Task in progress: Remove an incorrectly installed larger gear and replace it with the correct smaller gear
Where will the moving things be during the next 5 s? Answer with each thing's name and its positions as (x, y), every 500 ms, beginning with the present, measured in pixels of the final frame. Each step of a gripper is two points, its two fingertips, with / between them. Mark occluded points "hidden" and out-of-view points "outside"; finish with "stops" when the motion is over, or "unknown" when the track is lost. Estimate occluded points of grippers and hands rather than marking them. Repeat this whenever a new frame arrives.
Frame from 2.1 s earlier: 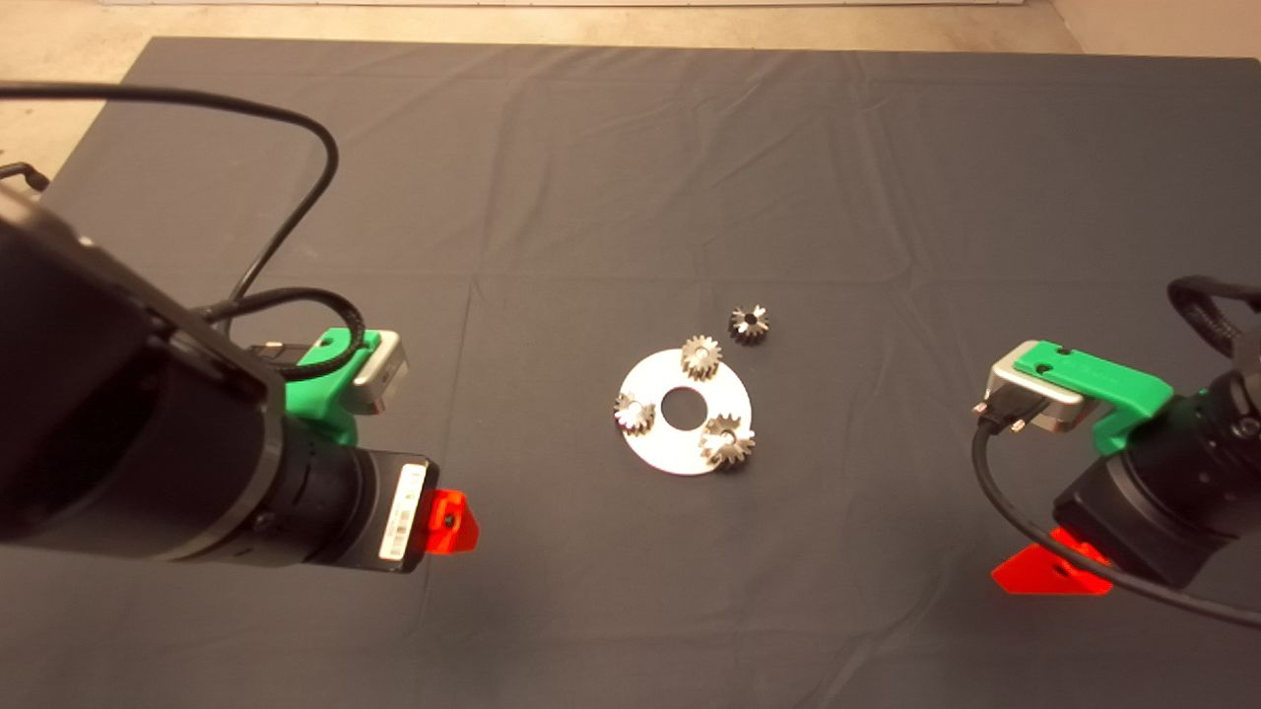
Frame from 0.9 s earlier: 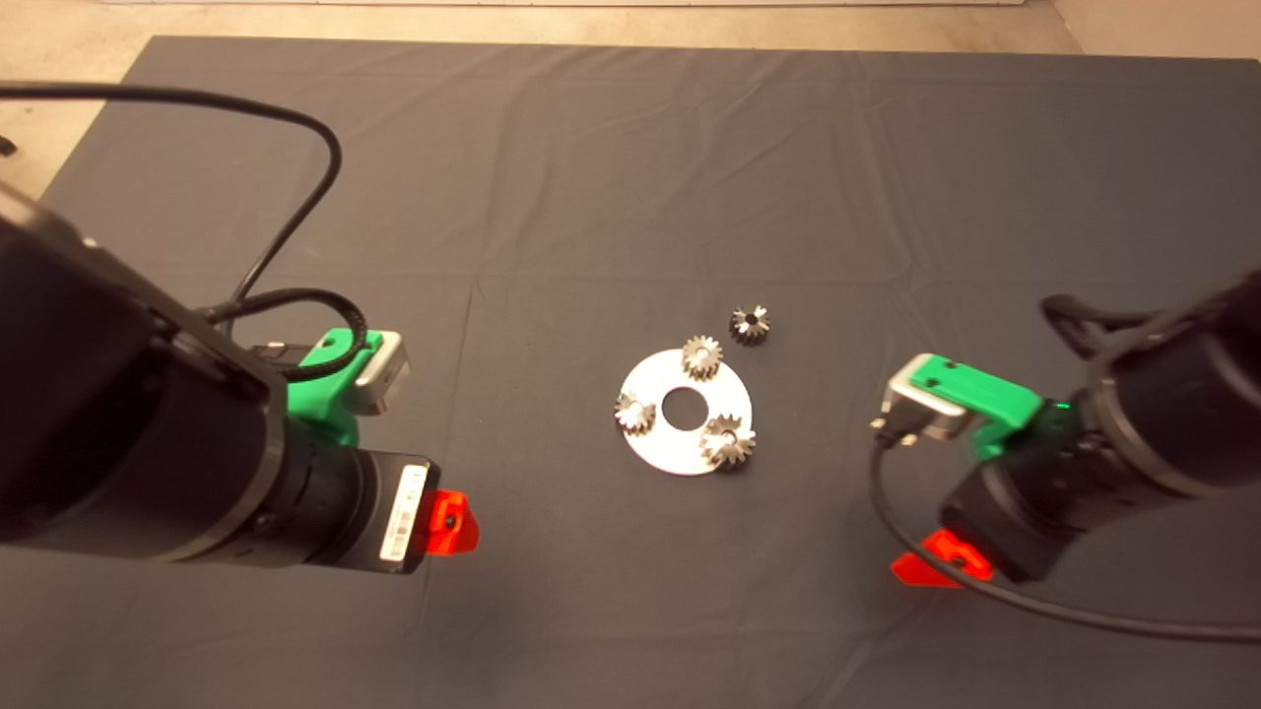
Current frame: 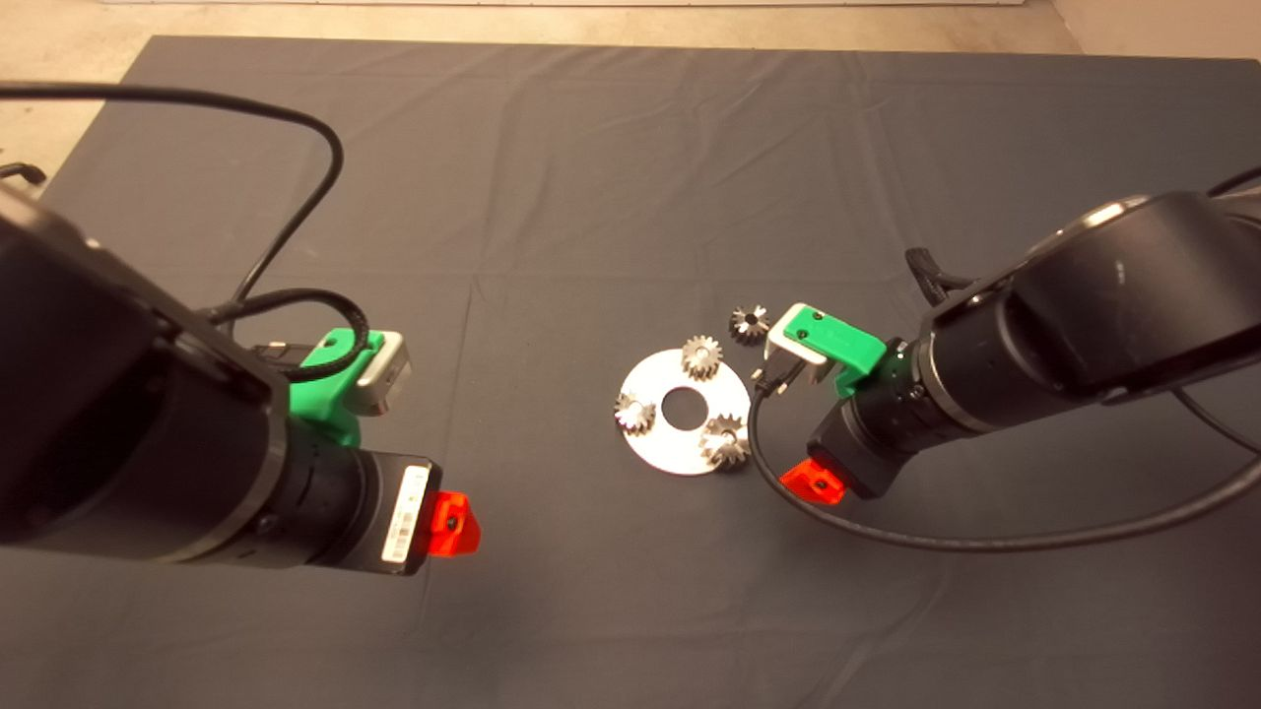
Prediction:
robot's right gripper: (789, 485)/(848, 411) (772, 487)/(830, 416) (754, 500)/(807, 426) (724, 500)/(775, 427) (713, 471)/(765, 403) (710, 487)/(762, 421) (707, 478)/(760, 415) (697, 473)/(746, 415) (697, 478)/(740, 425) (703, 470)/(742, 425) (706, 471)/(739, 432)

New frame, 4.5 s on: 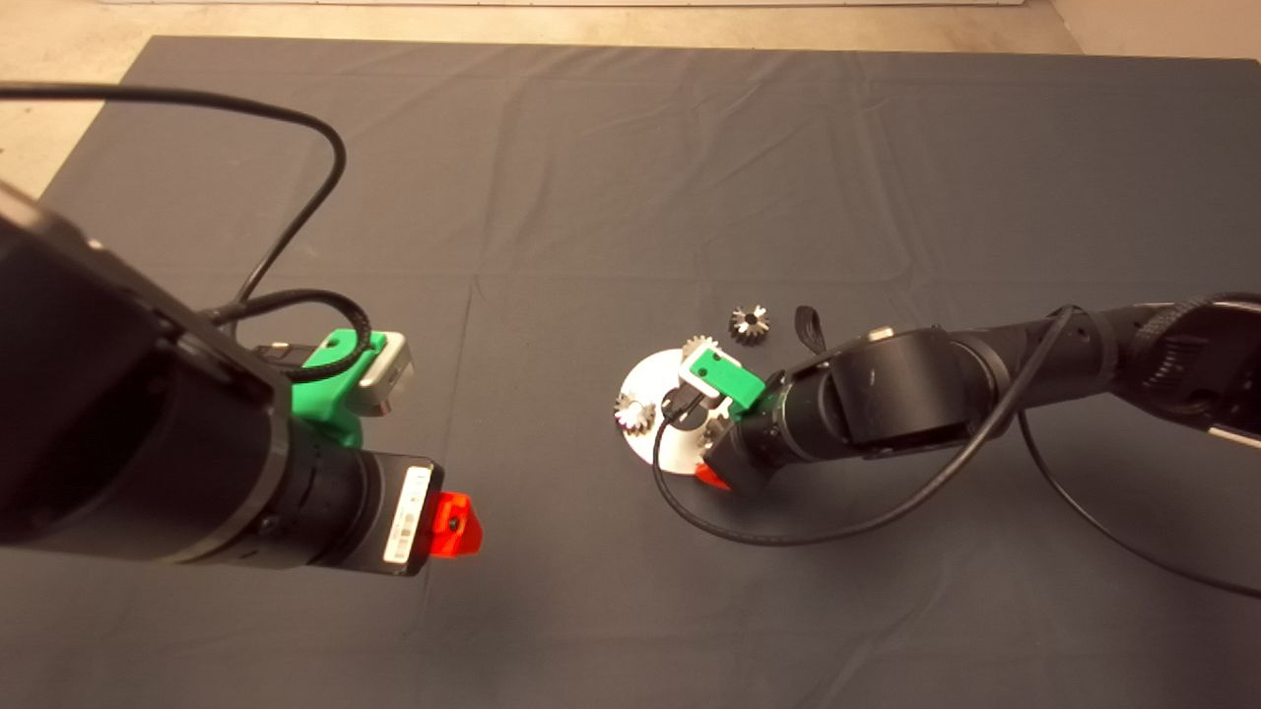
large metal gear: (727, 441) (727, 441) (727, 441) (727, 441) (727, 441) (729, 442) (741, 430) (786, 410) (829, 406) (839, 422) (839, 423)
robot's right gripper: (703, 470)/(742, 425) (706, 471)/(739, 433) (711, 465)/(739, 433) (712, 464)/(739, 434) (713, 464)/(738, 434) (713, 468)/(738, 437) (728, 448)/(754, 416) (779, 431)/(806, 402) (819, 424)/(849, 398) (823, 449)/(853, 426) (823, 450)/(853, 427)

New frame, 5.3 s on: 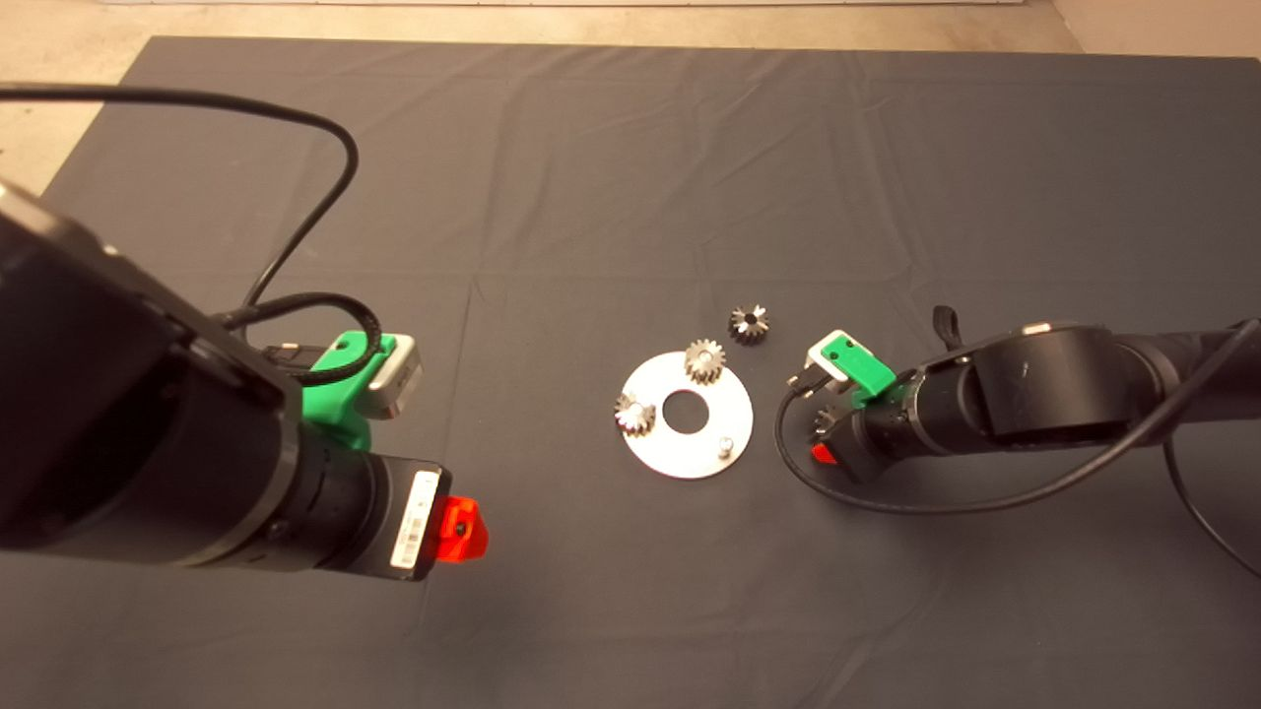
robot's right gripper: (822, 450)/(853, 427) (824, 445)/(858, 421) (820, 445)/(861, 416) (807, 408)/(856, 379) (775, 392)/(830, 360) (774, 362)/(831, 333) (765, 352)/(821, 326) (755, 342)/(810, 319) (732, 338)/(786, 315) (719, 329)/(773, 309) (722, 328)/(771, 309)

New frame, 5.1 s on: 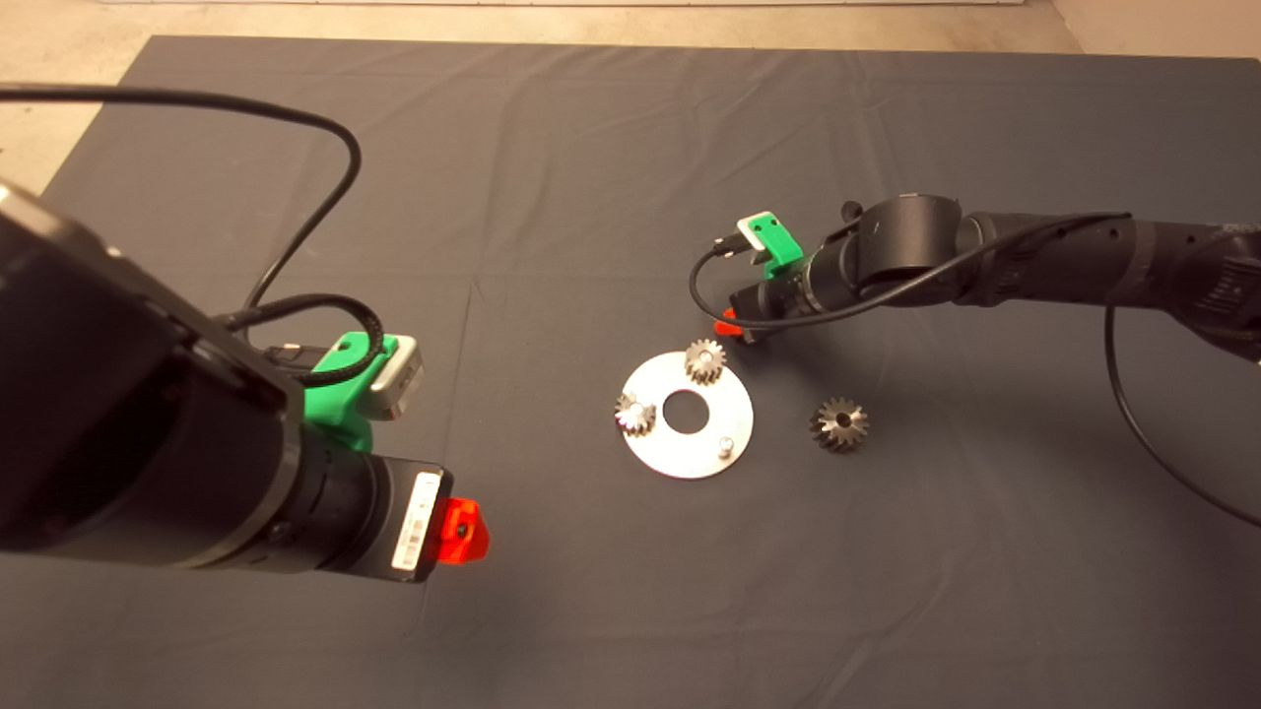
small metal gear: (749, 323) (749, 323) (749, 323) (749, 323) (749, 323) (749, 325) (747, 331) (774, 300) (797, 278) (787, 331) (770, 379)
robot's right gripper: (723, 327)/(770, 309) (726, 327)/(768, 311) (725, 328)/(768, 311) (728, 329)/(765, 315) (731, 331)/(763, 318) (734, 333)/(761, 323) (732, 341)/(758, 331) (756, 312)/(783, 300) (786, 279)/(815, 265) (780, 340)/(806, 319) (768, 408)/(792, 386)

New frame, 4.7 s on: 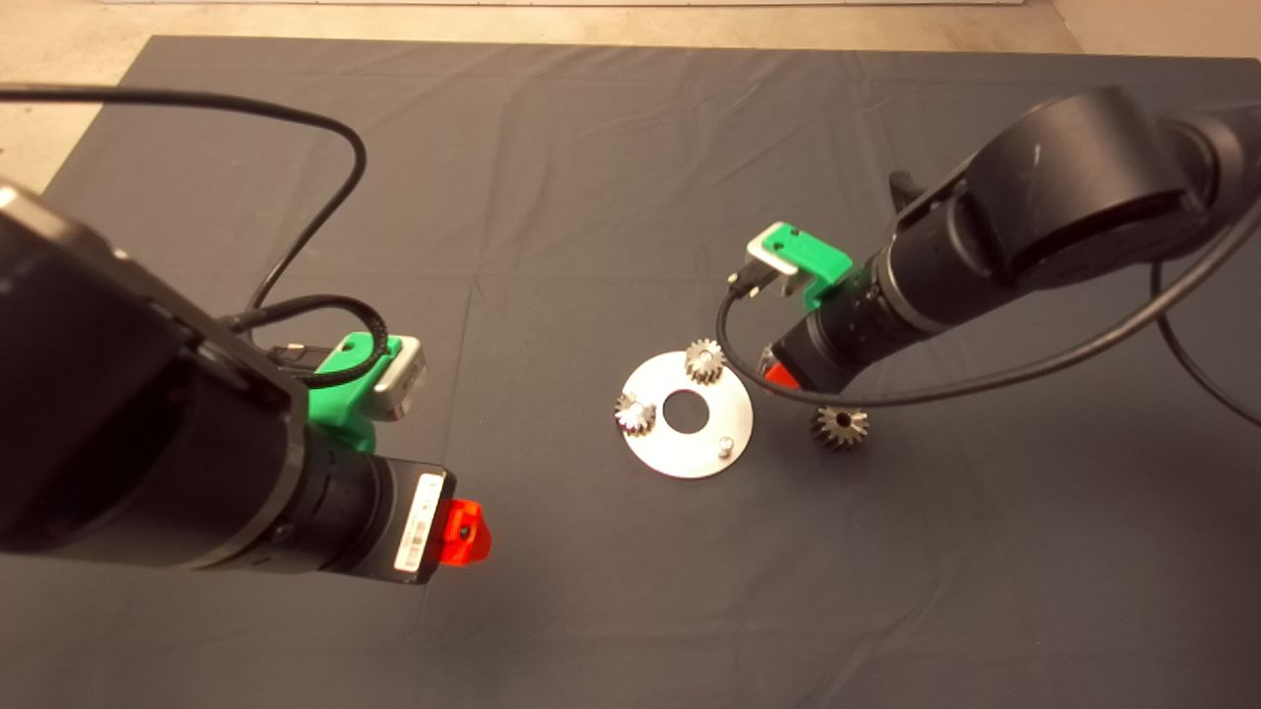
small metal gear: (780, 362) (761, 393) (745, 420) (748, 425) (746, 435) (741, 439) (736, 439) (730, 439) stops
robot's right gripper: (773, 381)/(798, 358) (753, 434)/(776, 410) (736, 439)/(759, 413) (740, 444)/(763, 417) (736, 454)/(759, 428) (732, 455)/(754, 429) (726, 458)/(749, 434) (716, 451)/(739, 427) stops

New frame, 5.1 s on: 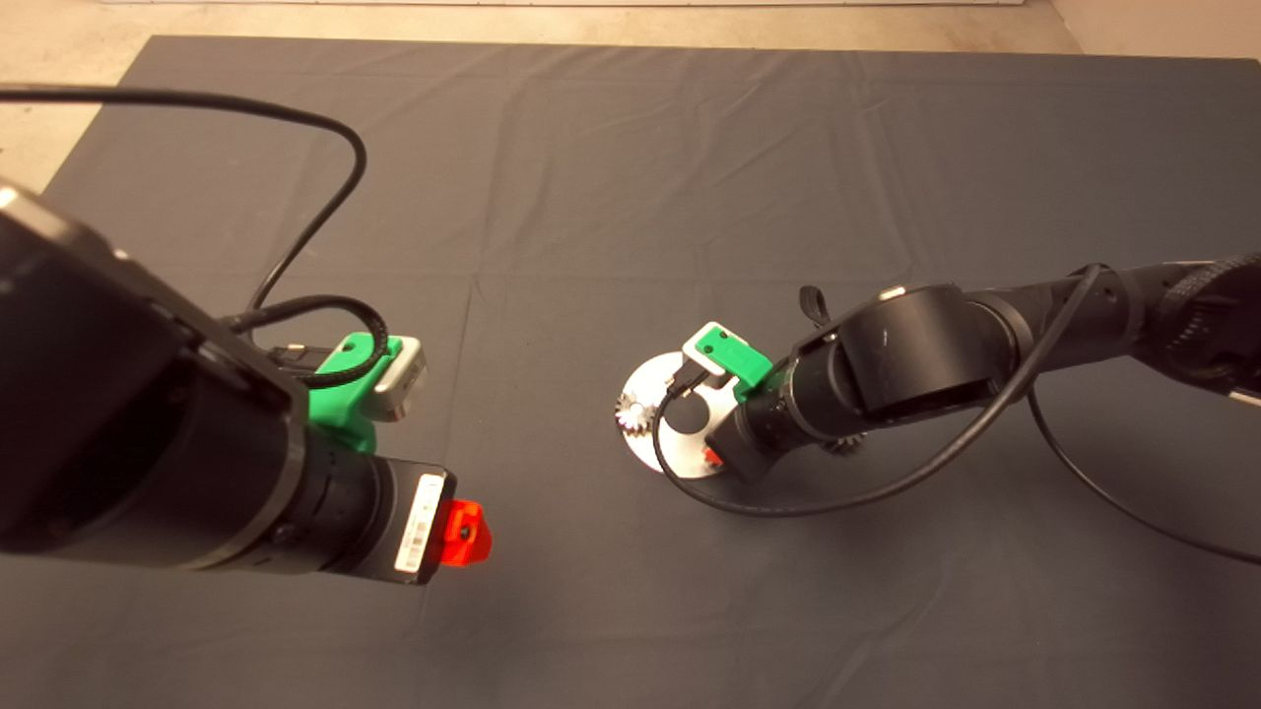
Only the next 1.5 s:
robot's right gripper: (712, 452)/(740, 424) (715, 442)/(752, 406) (795, 436)/(841, 387) (989, 541)/(1055, 489)

